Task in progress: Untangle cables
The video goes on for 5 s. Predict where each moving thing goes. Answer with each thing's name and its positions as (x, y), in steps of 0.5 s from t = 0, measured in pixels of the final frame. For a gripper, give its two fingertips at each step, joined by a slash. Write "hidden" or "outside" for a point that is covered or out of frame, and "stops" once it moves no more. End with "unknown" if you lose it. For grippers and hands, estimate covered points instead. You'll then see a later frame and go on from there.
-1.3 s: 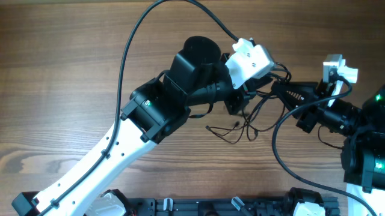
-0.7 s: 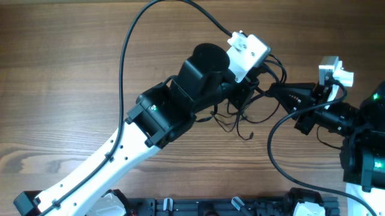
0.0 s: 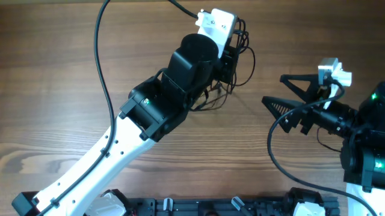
tangled black cables: (232, 66) (237, 71) (242, 76) (248, 81) (251, 84) (254, 86) (245, 80) (225, 67) (218, 58) (224, 55) (238, 63)
robot's left gripper: (230, 37)/(230, 37) (250, 47)/(250, 47) (251, 49)/(252, 49) (255, 51)/(255, 51) (257, 53)/(257, 53) (263, 59)/(263, 59) (247, 53)/(247, 53) (219, 40)/(219, 40) (197, 27)/(198, 27) (200, 6)/(200, 6) (241, 21)/(241, 21)
robot's right gripper: (264, 97)/(281, 78) (273, 79)/(294, 69) (273, 78)/(294, 71) (272, 79)/(293, 71) (273, 79)/(293, 71) (271, 85)/(283, 73) (272, 82)/(272, 82) (267, 114)/(267, 113) (267, 112)/(267, 112) (265, 111)/(265, 110) (278, 96)/(278, 96)

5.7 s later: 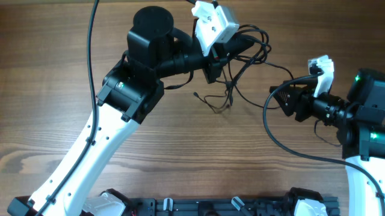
tangled black cables: (245, 67) (244, 69) (262, 87) (260, 89) (235, 70) (215, 72) (217, 71) (232, 78) (252, 97) (261, 106) (260, 103)
robot's left gripper: (253, 41)/(253, 41) (247, 39)/(247, 39) (268, 61)/(268, 61) (274, 59)/(274, 59) (210, 36)/(210, 36) (189, 34)/(190, 34) (217, 37)/(217, 37) (237, 49)/(237, 49) (266, 75)/(266, 75) (279, 92)/(279, 92) (267, 71)/(278, 97)
robot's right gripper: (270, 89)/(283, 84) (269, 94)/(291, 73) (275, 90)/(296, 67) (290, 76)/(290, 76) (321, 69)/(322, 69) (337, 68)/(337, 68) (303, 81)/(343, 78) (274, 101)/(306, 79) (264, 117)/(290, 84) (274, 104)/(279, 98) (276, 101)/(277, 100)

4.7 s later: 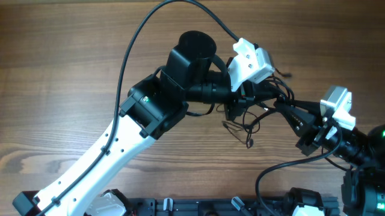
tangled black cables: (261, 105) (259, 101) (257, 97) (255, 94) (254, 94) (252, 94) (250, 97) (249, 93) (250, 94) (250, 98) (251, 99)
robot's left gripper: (280, 94)/(280, 94) (236, 59)/(262, 86) (210, 43)/(244, 63) (201, 39)/(236, 58) (210, 65)/(239, 87) (225, 74)/(245, 105) (239, 74)/(239, 113) (235, 71)/(233, 112) (245, 89)/(235, 127) (253, 86)/(244, 117) (265, 91)/(255, 119)
robot's right gripper: (276, 101)/(277, 100) (282, 95)/(283, 94) (279, 93)/(279, 93) (272, 93)/(273, 93) (276, 88)/(277, 88) (273, 85)/(274, 85) (265, 93)/(265, 93) (264, 87)/(264, 86) stops

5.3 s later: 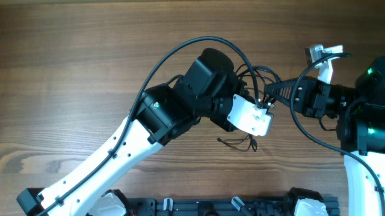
tangled black cables: (251, 101) (241, 108) (232, 99) (247, 106) (249, 106) (244, 117) (237, 106) (232, 89) (224, 82) (223, 83) (220, 79)
robot's left gripper: (261, 105)/(261, 105) (241, 94)/(241, 94) (231, 77)/(231, 77) (259, 82)/(259, 82) (234, 88)/(234, 88) (241, 141)/(241, 141) (232, 95)/(232, 95) (184, 43)/(184, 43) (170, 33)/(170, 33) (170, 33)/(170, 33) (162, 31)/(162, 31)
robot's right gripper: (266, 89)/(266, 89) (269, 88)/(265, 78) (262, 85)/(270, 78) (251, 103)/(259, 83) (253, 87)/(253, 87) (261, 74)/(262, 74) (260, 82)/(260, 82) (261, 85)/(262, 85) (260, 86)/(261, 86) (262, 87)/(263, 87) (256, 82)/(256, 82)

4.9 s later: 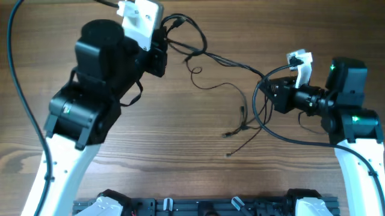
tangled black cables: (220, 78) (222, 82) (223, 86) (227, 85) (238, 83) (262, 91) (265, 91) (262, 84) (261, 74) (272, 63) (260, 88)
robot's left gripper: (165, 29)/(165, 29) (164, 34)/(164, 34) (150, 32)/(150, 33) (109, 32)/(148, 47) (94, 36)/(135, 43) (155, 52)/(176, 82) (173, 49)/(191, 82) (180, 54)/(199, 83) (177, 50)/(200, 73) (166, 45)/(194, 59) (163, 42)/(192, 56)
robot's right gripper: (258, 84)/(259, 84) (257, 81)/(257, 81) (262, 81)/(262, 81) (276, 71)/(276, 71) (284, 57)/(284, 57) (283, 56)/(284, 56) (286, 49)/(287, 49) (294, 39)/(294, 39) (293, 18)/(293, 18) outside (284, 24)/outside

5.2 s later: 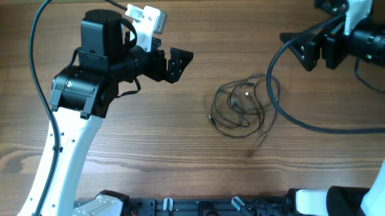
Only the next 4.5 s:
tangled black cables: (245, 108) (249, 103) (249, 103) (249, 103) (249, 103) (249, 103) (247, 103) (243, 93) (238, 75) (236, 88)
robot's left gripper: (162, 42)/(192, 55) (158, 44)/(189, 56) (157, 56)/(187, 67) stops
robot's right gripper: (281, 37)/(314, 7) (280, 48)/(312, 36) (255, 53)/(278, 53) (225, 67)/(245, 72) (223, 82)/(240, 91) (224, 79)/(237, 89) (227, 85)/(233, 90) (231, 83)/(231, 84) (253, 49)/(253, 49) (251, 62)/(252, 62)

